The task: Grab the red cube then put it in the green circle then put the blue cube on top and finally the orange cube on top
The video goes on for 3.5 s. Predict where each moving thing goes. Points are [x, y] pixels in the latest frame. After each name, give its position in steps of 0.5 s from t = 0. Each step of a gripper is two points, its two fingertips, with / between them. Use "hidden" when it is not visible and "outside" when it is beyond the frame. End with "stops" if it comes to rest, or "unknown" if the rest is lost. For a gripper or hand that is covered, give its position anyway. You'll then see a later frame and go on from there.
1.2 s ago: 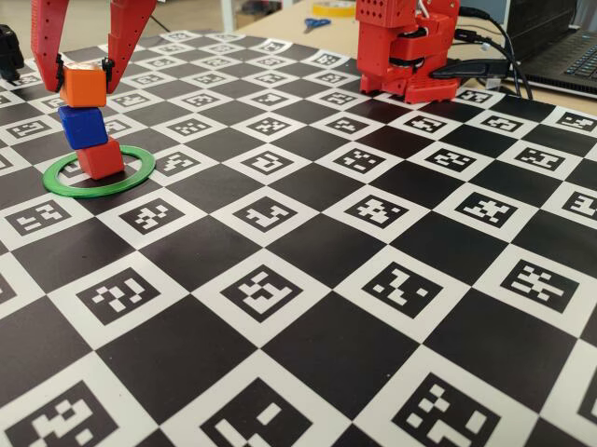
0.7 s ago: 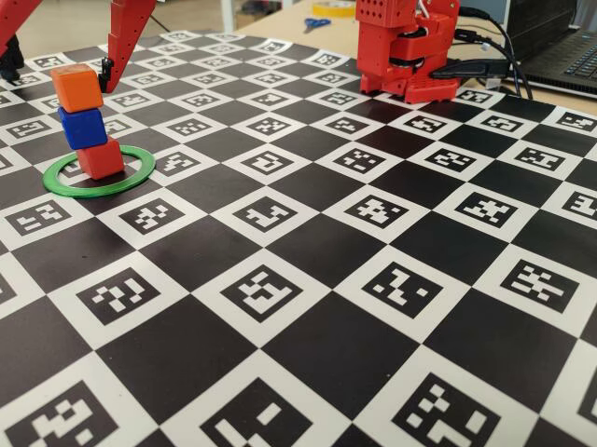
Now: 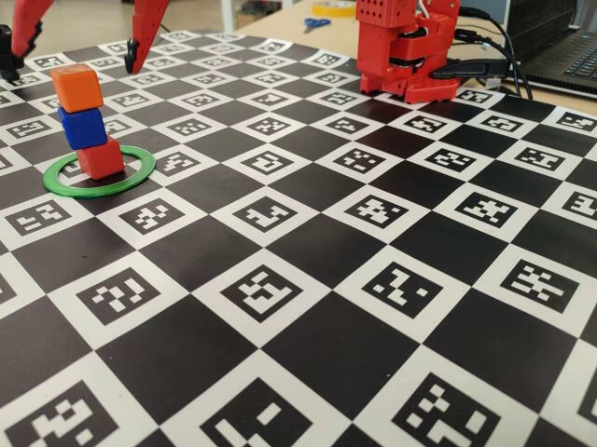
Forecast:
red robot gripper: [19, 64]/[132, 73] [98, 0]/[186, 15] [167, 37]/[224, 46] [236, 73]/[263, 77] [305, 110]/[302, 108] [311, 110]/[307, 108] [317, 110]/[313, 109] [323, 111]/[318, 109]

